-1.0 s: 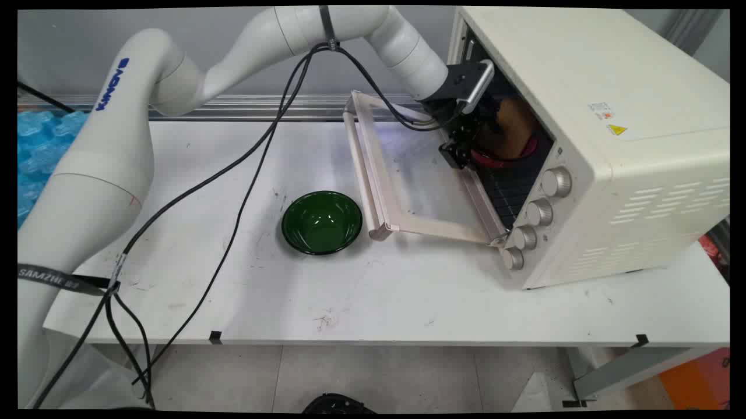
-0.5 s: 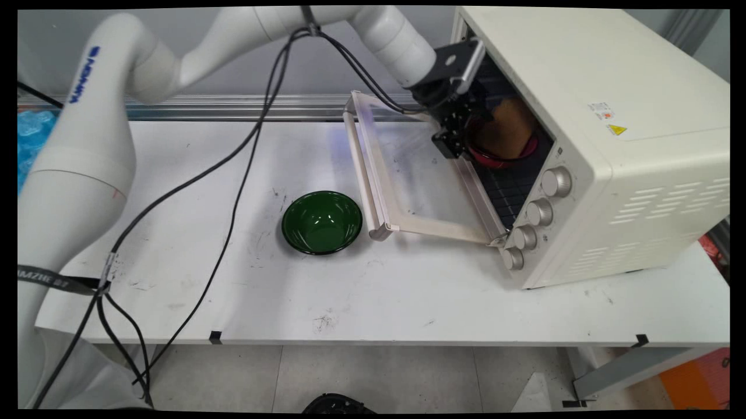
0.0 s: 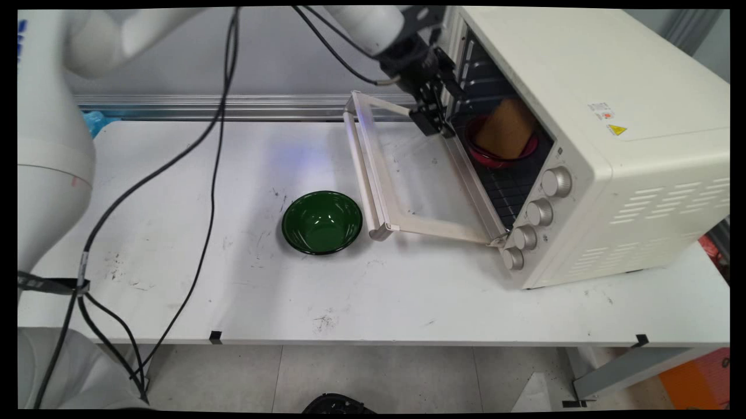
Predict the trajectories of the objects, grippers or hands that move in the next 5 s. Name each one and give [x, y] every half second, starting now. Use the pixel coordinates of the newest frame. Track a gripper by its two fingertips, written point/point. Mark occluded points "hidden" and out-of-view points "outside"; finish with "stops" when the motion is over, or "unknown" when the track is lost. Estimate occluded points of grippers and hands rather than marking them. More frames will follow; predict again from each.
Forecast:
cream oven door with glass window: [416, 170] [416, 170] [416, 170] [416, 170] [416, 170] [416, 170] [416, 170] [416, 170] [417, 168] [420, 164] [427, 156]
black robot gripper: [450, 135]/[462, 94] [414, 126]/[414, 87] [374, 128]/[368, 93] [350, 138]/[345, 110] [338, 151]/[337, 133] [326, 164]/[329, 155] [333, 169]/[338, 163] [348, 169]/[351, 163] [357, 175]/[359, 168] [362, 169]/[364, 163] [372, 155]/[374, 150]

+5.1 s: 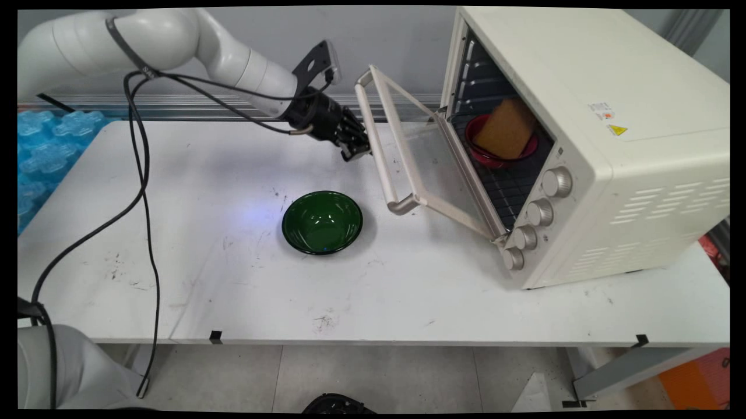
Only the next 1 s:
cream oven door with glass window: [428, 155] [435, 148] [445, 141]
black robot gripper: [373, 154]/[375, 148] [384, 141]/[386, 135] [397, 126]/[399, 120]

